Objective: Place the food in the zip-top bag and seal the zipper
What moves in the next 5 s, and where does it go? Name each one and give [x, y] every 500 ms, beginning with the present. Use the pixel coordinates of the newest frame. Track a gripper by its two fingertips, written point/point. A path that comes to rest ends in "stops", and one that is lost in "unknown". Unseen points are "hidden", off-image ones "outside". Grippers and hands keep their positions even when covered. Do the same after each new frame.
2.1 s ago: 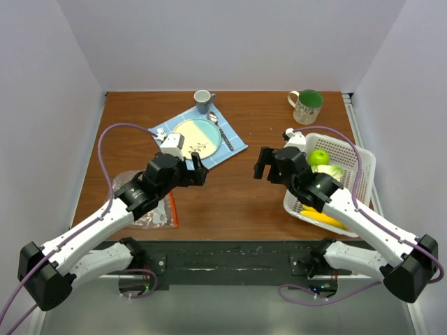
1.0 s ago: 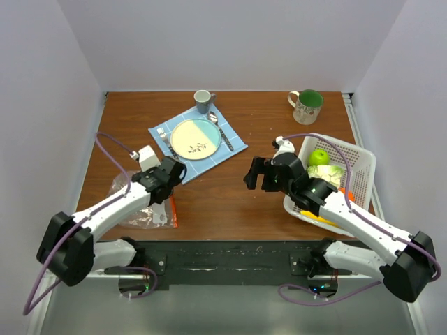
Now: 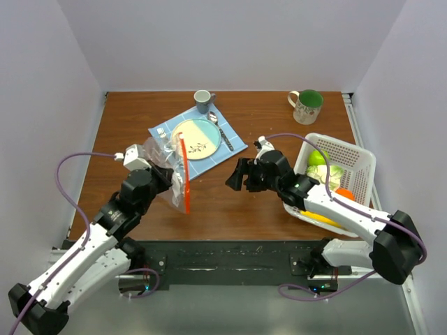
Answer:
clear zip-top bag with orange zipper: [168, 170] [191, 166] [196, 168] [200, 169] [199, 169] [190, 179] [191, 175] [193, 171] [193, 167] [193, 167] [195, 178]
robot's left gripper: [172, 170]/[172, 170] [191, 169]/[191, 169] [194, 168]/[194, 168] [198, 171]/[198, 171] [193, 168]/[200, 169] [194, 170]/[202, 171] [194, 172]/[203, 175] [194, 174]/[202, 177] [186, 171]/[186, 171] [165, 164]/[165, 164] [195, 175]/[195, 175]
robot's right gripper: [227, 182]/[243, 182] [216, 175]/[223, 176] [206, 185]/[212, 185] [207, 176]/[211, 176] [209, 169]/[209, 169] [204, 173]/[204, 173] [202, 170]/[202, 170] [200, 167]/[200, 167] [204, 169]/[204, 169] [224, 161]/[224, 161] [209, 174]/[220, 172]

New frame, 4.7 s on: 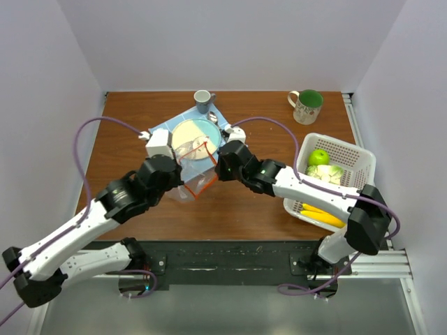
clear zip-top bag with orange zipper: [193, 171] [197, 181] [205, 178] [212, 176] [212, 176] [213, 177] [219, 178] [227, 180] [233, 187] [225, 189] [212, 181]
cauliflower with green leaves: [325, 179] [325, 179] [325, 179] [325, 179] [324, 175] [323, 170] [282, 159] [235, 150] [236, 150] [242, 157] [235, 164]
robot's left gripper: [180, 166]/[180, 166] [204, 172]/[204, 172] [218, 169]/[218, 169] [221, 170]/[221, 170] [222, 170]/[222, 170] [222, 172]/[222, 172] [225, 174]/[225, 174] [228, 163]/[228, 163] [226, 166]/[226, 166] [224, 162]/[224, 162] [222, 155]/[222, 155]
robot's right gripper: [216, 169]/[217, 169] [228, 171]/[244, 170] [316, 154]/[338, 168] [330, 164]/[346, 181] [326, 166]/[333, 176] [334, 158]/[335, 160] [290, 139]/[292, 140] [240, 132]/[242, 132] [244, 136]/[246, 136] [250, 145]/[253, 145] [239, 153]/[242, 152]

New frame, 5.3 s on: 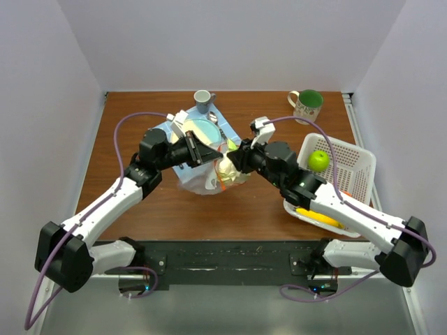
clear zip-top bag with orange zipper: [203, 170] [206, 175] [222, 183] [224, 186] [221, 191] [216, 193] [209, 195] [209, 191] [208, 184] [211, 177] [215, 179]
cauliflower with green leaves: [233, 167] [237, 168] [246, 172] [248, 177] [247, 180] [240, 191] [233, 192] [233, 193] [234, 185] [232, 178] [230, 183]
robot's left gripper: [222, 155]/[222, 155] [223, 162]/[223, 162] [242, 173]/[242, 173] [245, 171]/[245, 171] [245, 172]/[245, 172] [240, 180]/[240, 180] [230, 183]/[230, 183] [232, 179]/[232, 179] [235, 168]/[235, 168] [239, 157]/[239, 157] [243, 159]/[243, 159]
robot's right gripper: [229, 153]/[233, 152] [230, 143]/[234, 144] [246, 146]/[250, 147] [252, 157]/[256, 158] [243, 154]/[258, 160] [241, 160]/[254, 166] [251, 157]/[268, 166] [259, 171]/[263, 173] [254, 173]/[259, 175] [242, 172]/[252, 176] [236, 163]/[245, 168]

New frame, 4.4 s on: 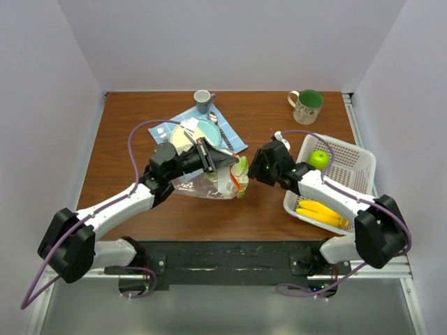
clear zip-top bag with orange zipper: [210, 177] [214, 178] [218, 180] [224, 176] [226, 173] [230, 170] [237, 165] [237, 166] [214, 166] [215, 171] [216, 168]
cauliflower with green leaves: [233, 177] [230, 182] [228, 186] [239, 181] [240, 179] [240, 177] [243, 171] [239, 173] [204, 182] [205, 189] [207, 188]
robot's left gripper: [238, 159]/[238, 159] [241, 157]/[241, 157] [245, 160]/[245, 160] [243, 157]/[243, 157] [243, 157]/[243, 157] [243, 157]/[243, 157] [239, 159]/[239, 159] [222, 163]/[222, 163] [213, 149]/[213, 149] [224, 163]/[224, 163] [225, 158]/[225, 158]
robot's right gripper: [246, 173]/[257, 177] [241, 162]/[250, 167] [232, 169]/[236, 171] [241, 161]/[250, 165] [252, 159]/[261, 162] [247, 166]/[256, 167] [255, 161]/[255, 161] [246, 145]/[246, 145] [228, 134]/[235, 134] [266, 142]/[292, 145] [315, 176]/[340, 189]

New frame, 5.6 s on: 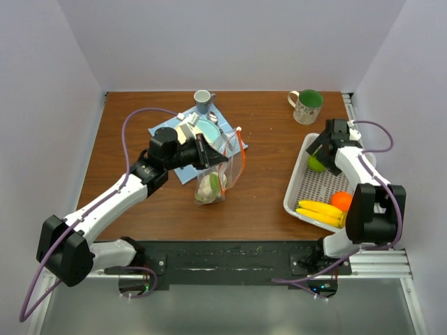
yellow banana bunch: [323, 213] [323, 213] [323, 211] [321, 202] [316, 177] [286, 155] [251, 145] [249, 139] [245, 149] [248, 153] [252, 155]
orange fruit: [342, 202] [342, 202] [342, 202] hidden hidden hidden hidden [351, 170] stops
robot's right gripper: [313, 155]/[330, 169] [336, 169]/[352, 189] [341, 202]/[355, 224] [339, 211]/[344, 218] [337, 187]/[338, 189] [302, 146]/[305, 147] [271, 142]/[273, 142] [271, 129]/[273, 129] [268, 139]/[271, 139] stops

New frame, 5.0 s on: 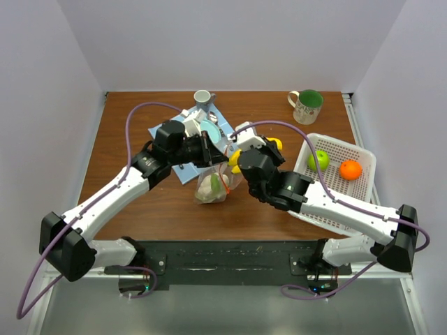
clear zip-top bag with orange zipper: [218, 173] [219, 177] [220, 180] [225, 179] [228, 178] [228, 178] [228, 179] [228, 179] [228, 179] [228, 179] [241, 165]
cauliflower with green leaves: [212, 188] [215, 193] [217, 197] [218, 193] [221, 195] [221, 195] [221, 196] [221, 196] [221, 196] [221, 197] [244, 180]
yellow banana bunch: [252, 154] [244, 160] [236, 167] [238, 176] [240, 174] [240, 174] [241, 175] [240, 174] [240, 176] stops
robot's left gripper: [228, 159]/[228, 159] [237, 161]/[237, 161] [237, 158]/[237, 158] [236, 158]/[236, 158] [236, 157]/[236, 157] [237, 158]/[237, 158] [237, 159]/[237, 159] [237, 159]/[237, 159] [237, 159]/[237, 159] [236, 160]/[236, 160] [230, 159]/[230, 159]
robot's right gripper: [270, 142]/[272, 141] [241, 144]/[243, 143] [234, 147]/[244, 144] [257, 140]/[270, 139] [272, 159]/[285, 163] [256, 162]/[267, 166] [255, 155]/[265, 158] [249, 158]/[259, 159] [246, 156]/[256, 156] [250, 158]/[251, 158] [252, 142]/[252, 142]

